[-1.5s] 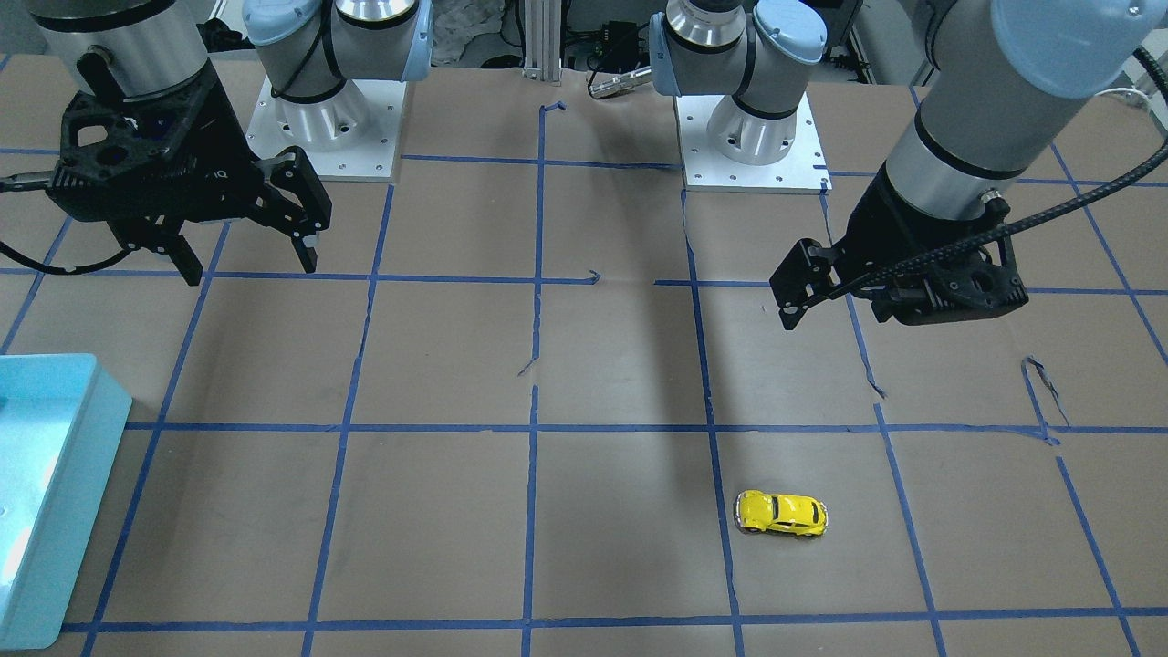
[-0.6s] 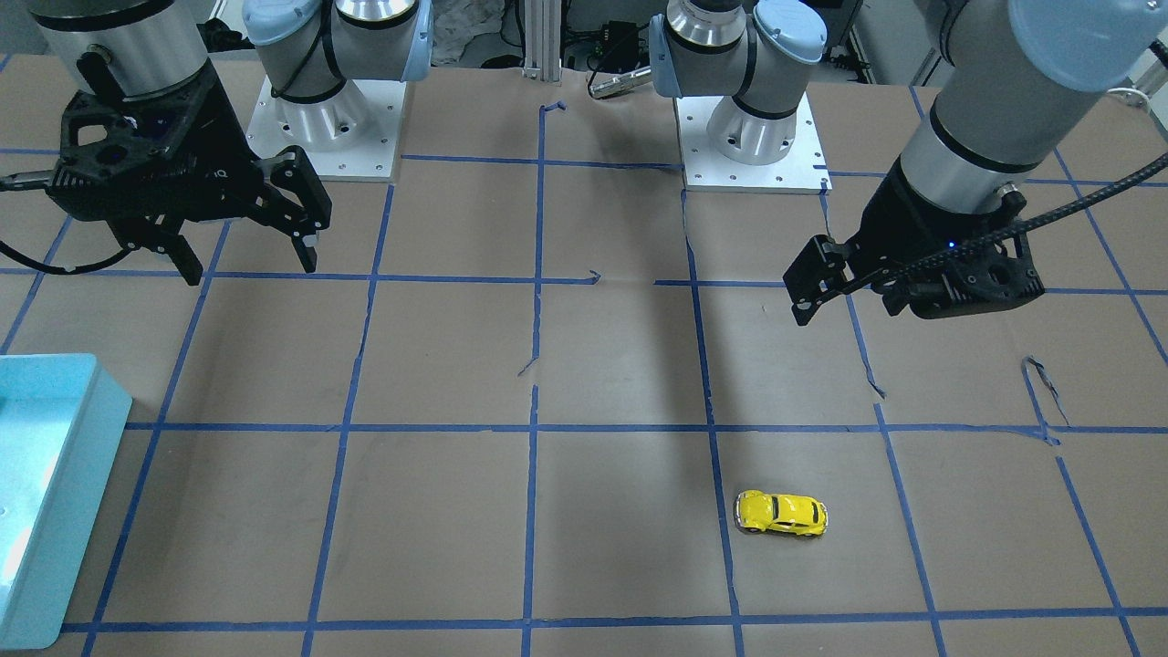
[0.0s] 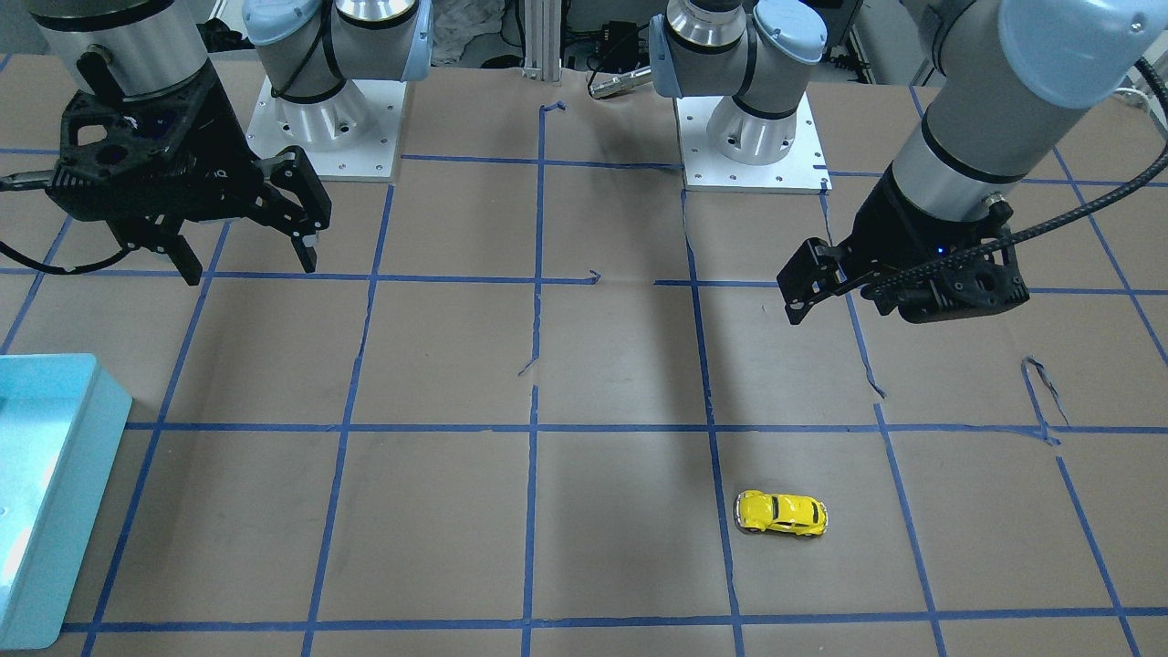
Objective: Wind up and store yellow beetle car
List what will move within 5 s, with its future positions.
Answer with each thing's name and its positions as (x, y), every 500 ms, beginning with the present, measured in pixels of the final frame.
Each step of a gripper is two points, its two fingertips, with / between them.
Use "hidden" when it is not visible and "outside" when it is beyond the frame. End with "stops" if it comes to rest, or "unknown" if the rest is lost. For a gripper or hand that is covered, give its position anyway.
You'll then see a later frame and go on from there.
robot's left gripper: (873, 308)/(793, 317) (875, 307)/(794, 317) (876, 311)/(795, 320) (879, 311)/(801, 325) (892, 334)/(839, 377) (853, 363)/(840, 431) (828, 422)/(833, 495) (805, 460)/(812, 531) (777, 471)/(782, 540) stops

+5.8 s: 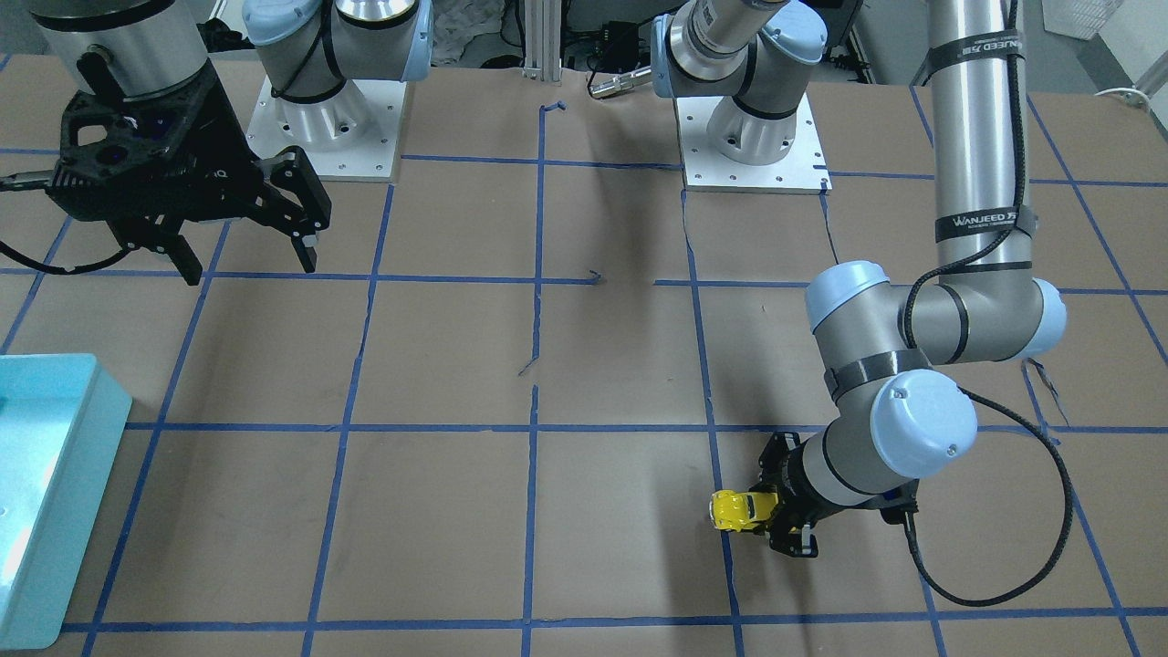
yellow beetle toy car: (754, 511) (720, 509) (731, 511) (748, 513) (790, 513) (835, 512) (880, 508) (853, 503) (664, 485) (407, 461) (244, 445)
robot's left gripper: (755, 495)/(760, 529) (716, 494)/(719, 528) (717, 496)/(720, 530) (744, 498)/(746, 532) (786, 499)/(788, 533) (834, 500)/(837, 533) (882, 496)/(886, 529) (902, 488)/(909, 530) (916, 468)/(919, 537) (967, 430)/(933, 490) (990, 348)/(916, 388)

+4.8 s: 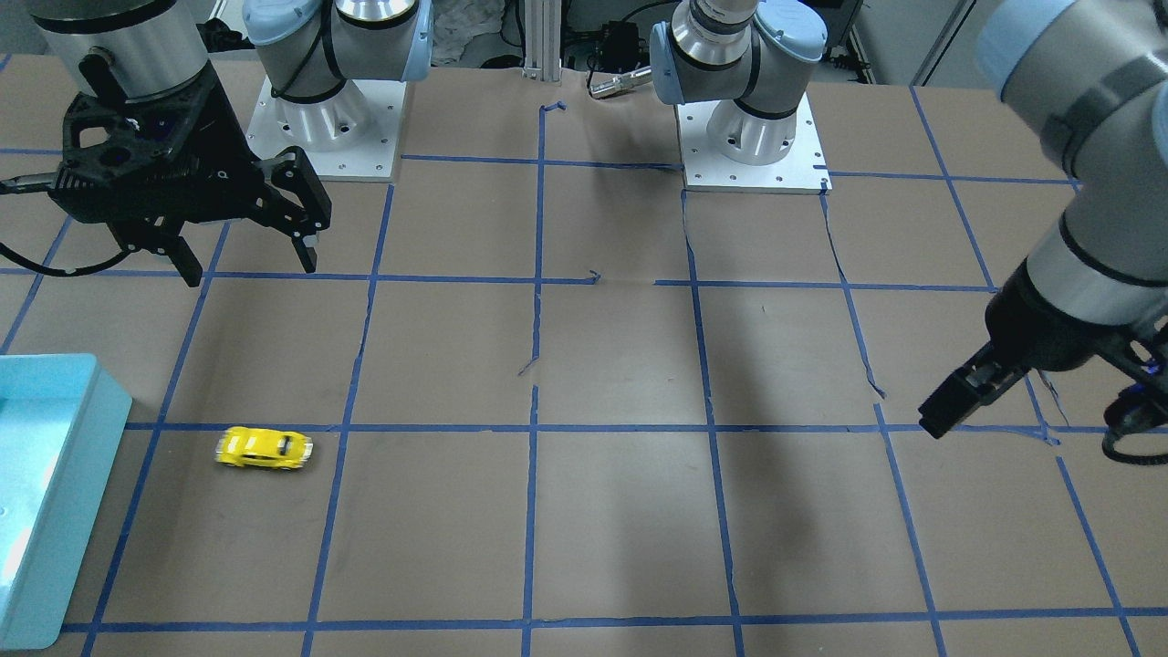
yellow beetle toy car: (263, 447) (219, 442) (177, 436) (177, 436) (177, 436) (177, 436) (175, 432) (143, 425) (35, 413) (13, 429) (3, 441)
robot's left gripper: (991, 382)/(930, 430) (975, 332)/(894, 362) (923, 302)/(834, 316) (859, 287)/(767, 290) (856, 291)/(764, 286) (858, 292)/(767, 288) (861, 294)/(769, 290) (865, 296)/(773, 292) (873, 293)/(781, 291) stops
robot's right gripper: (309, 266)/(204, 278) (316, 272)/(214, 287) (277, 309)/(188, 358) (183, 359)/(137, 434) (159, 389)/(134, 458) (189, 390)/(169, 455) (196, 401)/(183, 450) (171, 408)/(158, 439) (29, 396)/(9, 434) outside outside

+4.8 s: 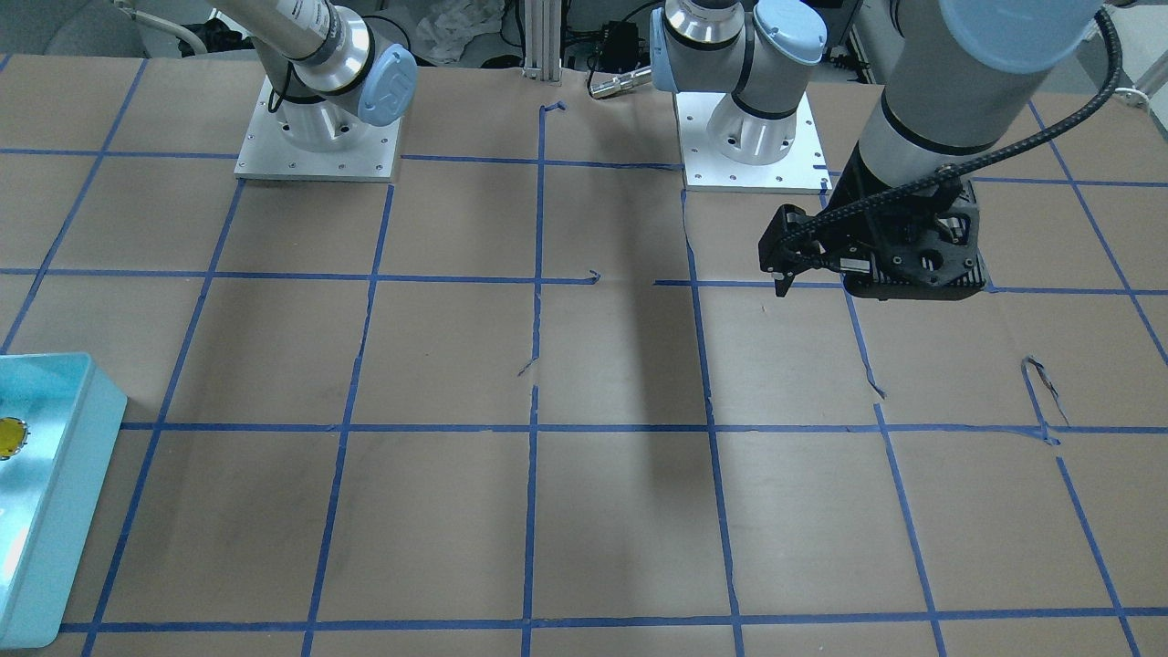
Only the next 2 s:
robot's right gripper: outside (9, 426)/outside outside (169, 343)/(107, 417) (328, 293)/(242, 343)

